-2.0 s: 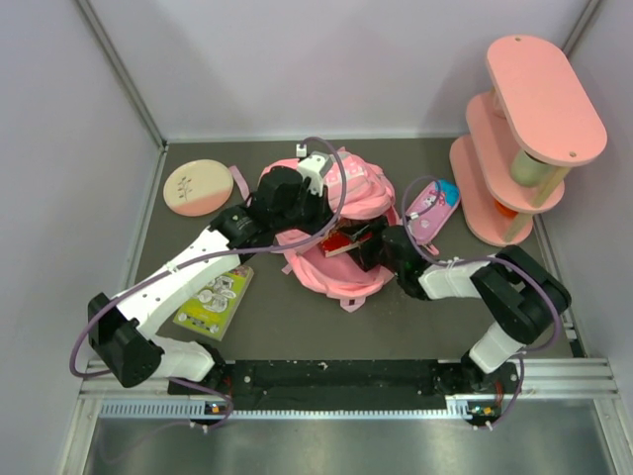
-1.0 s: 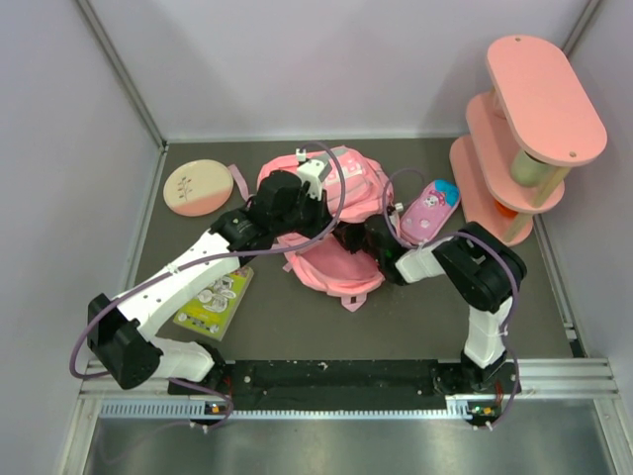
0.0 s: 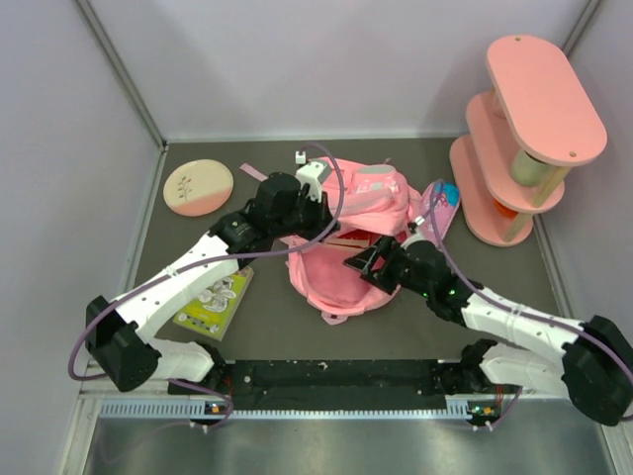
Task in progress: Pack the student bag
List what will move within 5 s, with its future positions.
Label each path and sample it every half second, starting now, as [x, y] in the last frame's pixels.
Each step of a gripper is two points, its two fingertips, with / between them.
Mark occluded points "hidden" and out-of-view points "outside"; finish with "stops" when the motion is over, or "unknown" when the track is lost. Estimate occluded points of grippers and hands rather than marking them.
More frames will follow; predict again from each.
pink backpack: [348, 234] [344, 228] [339, 223] [338, 220] stops
red book: [350, 222] [346, 215] [342, 208] hidden hidden hidden hidden hidden hidden hidden hidden
lime green book: [214, 298] [214, 298] [214, 298] [214, 298] [214, 298] [214, 298] [218, 297] [223, 295] [233, 292] [238, 287] [241, 285]
robot's left gripper: [336, 224]/[336, 224] [325, 220]/[325, 220] [319, 218]/[319, 218] [314, 227]/[331, 229] [225, 213]/[259, 203] [186, 278]/[209, 253] [185, 293]/[207, 269] [203, 282]/[223, 261] [209, 287]/[226, 268] [214, 289]/[229, 272] [217, 288]/[228, 275]
robot's right gripper: [345, 261]/[361, 274] [346, 249]/[364, 263] [341, 237]/[360, 248] [351, 250]/[367, 258] [320, 255]/[337, 256] [256, 285]/[276, 285] [235, 296]/[257, 297] [230, 294]/[252, 297] [247, 278]/[257, 280] [246, 270]/[254, 271] [245, 271]/[255, 271]

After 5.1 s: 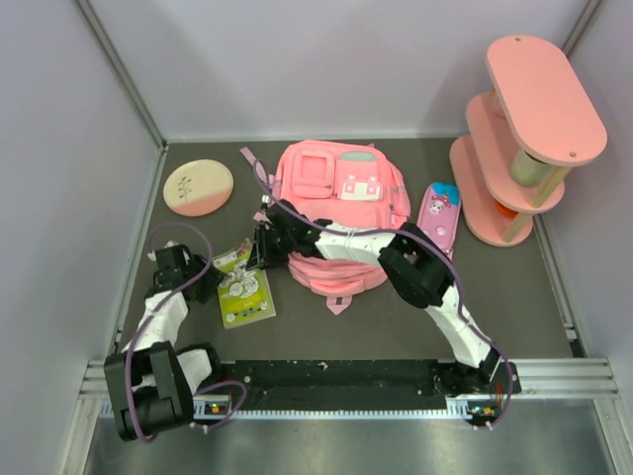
lime green book: [242, 285] [245, 287] [255, 255] [280, 241] [306, 236] [306, 240] [306, 243] [304, 239] [304, 221] [313, 198] [316, 199]
robot's left gripper: [218, 287]/[227, 276] [210, 280]/[228, 259] [184, 223]/[211, 208] [247, 208]/[261, 207] [272, 210]/[286, 209] [288, 214]/[301, 214] [299, 206]/[304, 207] [300, 206]/[303, 206] [284, 183]/[288, 182] [292, 168]/[294, 167] [294, 172]/[295, 170]
robot's right gripper: [246, 271]/[253, 271] [248, 271]/[251, 271] [260, 241]/[263, 242] [306, 216]/[308, 217] [320, 222]/[322, 223] [321, 224]/[322, 225] [318, 224]/[320, 224] [318, 222]/[324, 223] [352, 236]/[365, 244] [335, 233]/[339, 246] [329, 220]/[330, 232]

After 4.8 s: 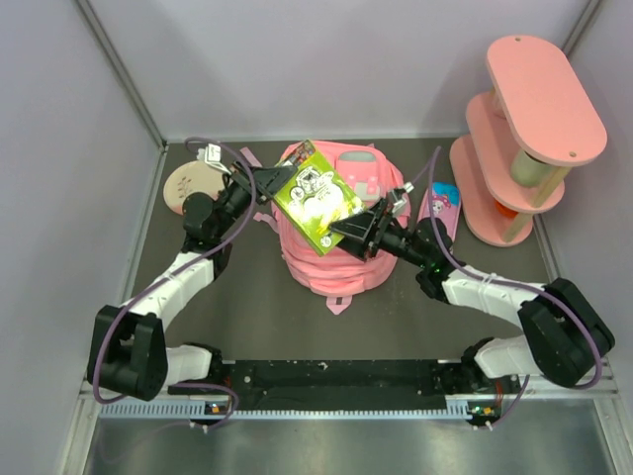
lime green book: [316, 197] [316, 203] [354, 210] [403, 217] [413, 222] [408, 227] [405, 229] [405, 232] [405, 232] [406, 232] [417, 232]
robot's left gripper: [294, 168]/[295, 166] [295, 173]/[295, 171] [293, 187]/[304, 179] [281, 226]/[308, 227] [302, 236]/[328, 254] [321, 261]/[340, 285] [321, 262]/[340, 287] [321, 266]/[336, 285] [324, 265]/[337, 281] [330, 273]/[331, 275] [329, 268]/[329, 268]
robot's right gripper: [330, 225]/[332, 240] [328, 221]/[327, 224] [342, 225]/[344, 227] [413, 236]/[418, 239] [413, 238]/[419, 241] [410, 241]/[415, 244] [407, 243]/[412, 246] [406, 245]/[411, 248] [407, 245]/[412, 248] [408, 245]/[413, 248] [414, 246]/[419, 249]

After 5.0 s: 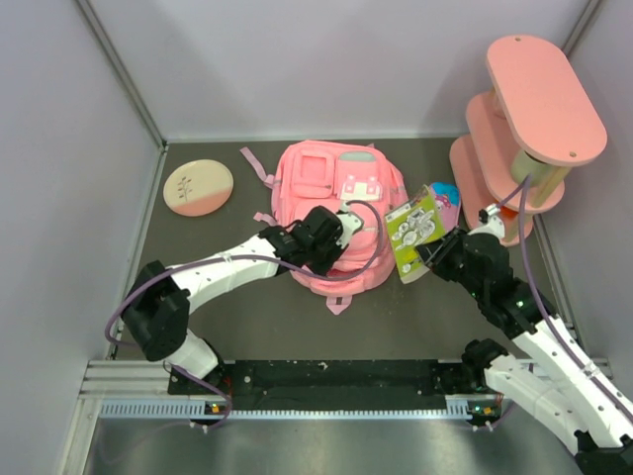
pink backpack: [341, 218] [344, 216] [348, 215] [349, 215] [351, 217] [350, 221] stops
lime green book: [418, 233] [437, 236] [403, 262] [378, 250] [368, 231] [351, 218] [351, 221] [355, 225] [346, 211] hidden hidden
robot's left gripper: [329, 266]/[329, 266] [335, 201]/[335, 201] [344, 199]/[344, 199] [348, 207]/[348, 207] [354, 208]/[354, 208] [351, 208]/[351, 208] [350, 215]/[350, 215] [349, 220]/[349, 220] [352, 222]/[352, 222] stops
robot's right gripper: [419, 247]/[424, 250] [449, 250]/[453, 254] [406, 273]/[408, 278] [383, 257]/[385, 261] [372, 236]/[374, 240] [356, 220]/[358, 225] [354, 233]/[365, 250] [360, 247]/[363, 253] [343, 223]/[343, 223] [348, 229]/[355, 243] [358, 248]/[368, 261]

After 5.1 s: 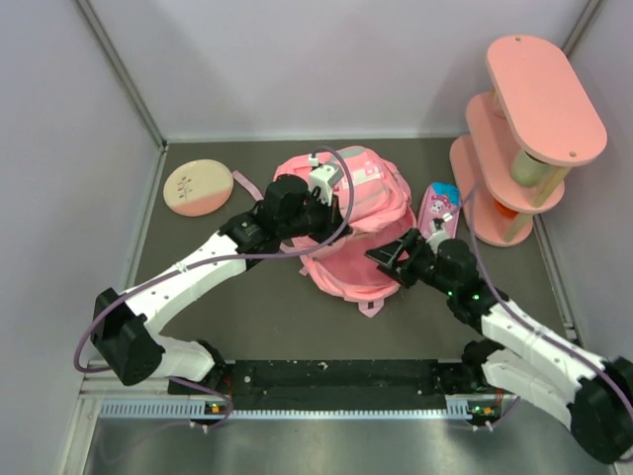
pink backpack: [349, 223] [350, 225] [350, 227] [348, 226] [338, 223] [316, 221] [310, 224] [306, 227] stops
robot's left gripper: [350, 228]/[350, 228] [338, 233]/[360, 247] [274, 245]/[303, 244] [296, 251]/[314, 246] [306, 246]/[306, 246] [307, 258]/[307, 257] [325, 267]/[325, 267] [331, 267]/[331, 266] stops
robot's right gripper: [366, 252]/[378, 265] [408, 253]/[425, 271] [401, 263]/[421, 282] [380, 272]/[401, 290] [379, 268]/[394, 276] [378, 236]/[393, 244] [370, 207]/[388, 215] [391, 207]/[413, 218] [354, 276]/[372, 281] [339, 279]/[354, 282] [344, 281]/[356, 284]

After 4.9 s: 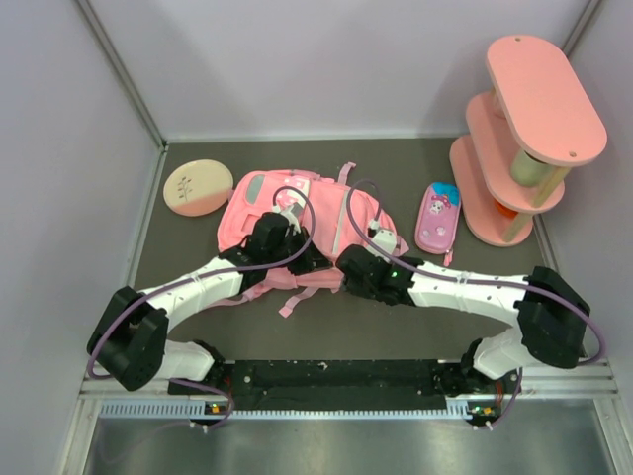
robot's right gripper: [344, 282]/[356, 285] [340, 281]/[350, 284] [348, 286]/[350, 287] [350, 284]/[359, 286] [355, 282]/[356, 282] [352, 282]/[353, 282] [358, 282]/[372, 288] [358, 277]/[372, 280] [361, 281]/[373, 281] [355, 277]/[360, 277] [361, 277]/[361, 277]

